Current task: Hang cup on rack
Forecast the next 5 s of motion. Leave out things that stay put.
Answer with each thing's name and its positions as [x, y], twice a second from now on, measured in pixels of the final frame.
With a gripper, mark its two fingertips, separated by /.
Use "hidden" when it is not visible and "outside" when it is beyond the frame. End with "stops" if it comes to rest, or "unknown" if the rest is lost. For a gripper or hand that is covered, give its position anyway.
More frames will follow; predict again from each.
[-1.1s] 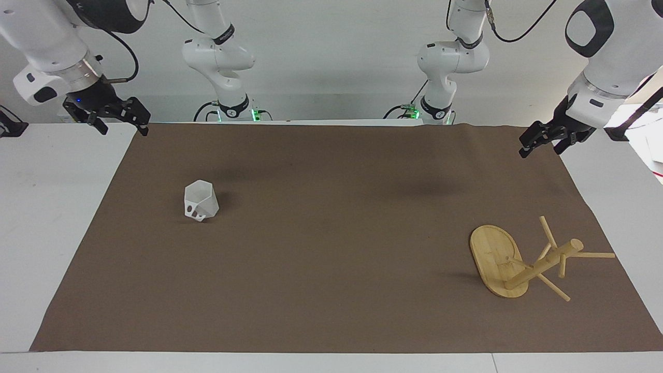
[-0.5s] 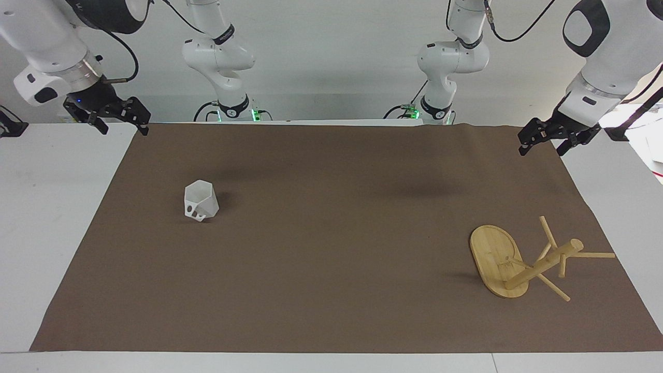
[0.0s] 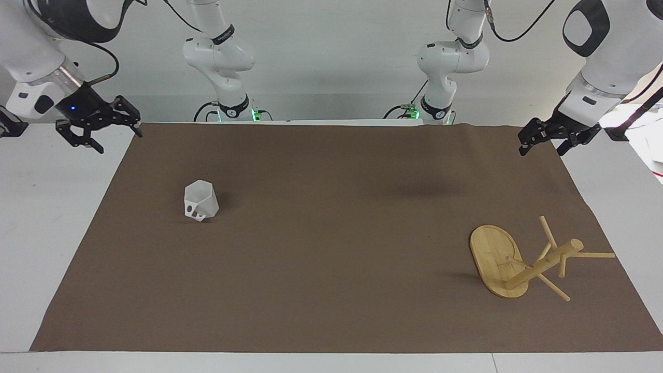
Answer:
white faceted cup: [201, 200] [201, 200] [201, 200] [201, 200] [201, 200] [201, 200] [203, 199] [213, 198] [257, 192] [312, 183] [329, 183]
robot's left gripper: [525, 152]/[560, 152] [528, 152]/[563, 152] [528, 152]/[564, 152] [528, 152]/[564, 152] [528, 152]/[564, 152] [529, 152]/[564, 151] [530, 152]/[565, 151] [528, 150]/[563, 149] [512, 154]/[546, 151] [405, 160]/[437, 151] [357, 171]/[388, 162]
robot's right gripper: [103, 150]/[139, 136] [118, 176]/[140, 149] [160, 197]/[175, 172] [176, 207]/[188, 183] [189, 209]/[200, 185] [196, 213]/[207, 189] [206, 214]/[215, 190] [216, 212]/[223, 192] [265, 211]/[271, 188] [316, 202]/[324, 179] [331, 201]/[339, 179]

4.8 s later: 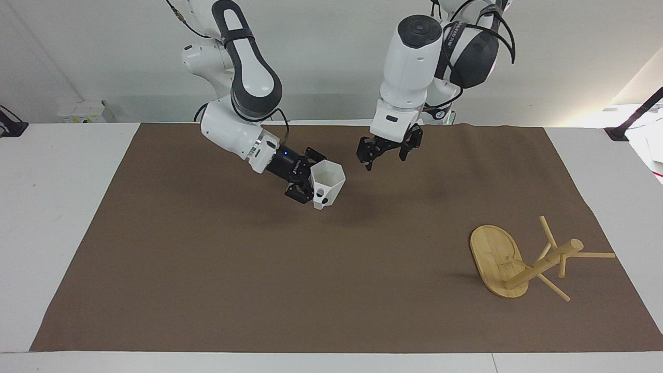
white faceted cup: [327, 183] [330, 183] [330, 184] [330, 185] [341, 195] [396, 217] [454, 231] [477, 248] [489, 253] [497, 254] [506, 262]
robot's left gripper: [370, 169]/[401, 160] [350, 172]/[381, 164] [331, 177]/[357, 173] [342, 185]/[343, 184] [343, 186]/[344, 185] [405, 209]/[406, 208] [468, 221]/[469, 220] [482, 239]/[483, 239] [492, 244]/[492, 243] [498, 244]/[498, 243] [489, 242]/[492, 232]
robot's right gripper: [328, 201]/[336, 180] [331, 201]/[339, 180] [330, 202]/[339, 180] [329, 202]/[338, 181] [324, 204]/[335, 178] [259, 201]/[268, 175] [156, 187]/[169, 160] [102, 162]/[133, 137] [98, 130]/[138, 122] [118, 125]/[157, 121] [119, 123]/[157, 119]

